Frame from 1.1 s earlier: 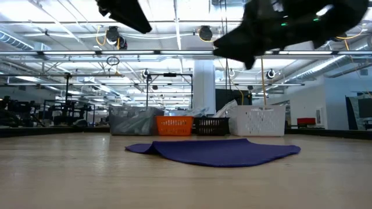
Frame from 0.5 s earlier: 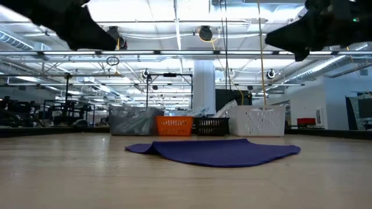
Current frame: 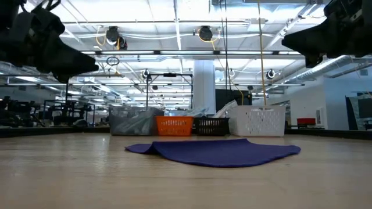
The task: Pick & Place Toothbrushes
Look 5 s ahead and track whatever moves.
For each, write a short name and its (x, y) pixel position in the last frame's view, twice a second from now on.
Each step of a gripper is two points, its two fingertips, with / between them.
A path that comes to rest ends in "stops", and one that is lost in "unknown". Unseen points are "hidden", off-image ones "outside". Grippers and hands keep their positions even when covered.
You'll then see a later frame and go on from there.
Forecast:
robot's left gripper: (98, 64)/(94, 57) (97, 74)/(94, 69) (96, 73)/(94, 68) (92, 67)/(90, 61) (93, 56)/(94, 50) stops
robot's right gripper: (287, 46)/(285, 48) (290, 64)/(288, 66) (291, 51)/(290, 53) (297, 16)/(296, 19) (294, 20)/(294, 23) (292, 29)/(293, 32) (285, 58)/(286, 60) (284, 73)/(283, 74) (284, 79)/(283, 80) stops

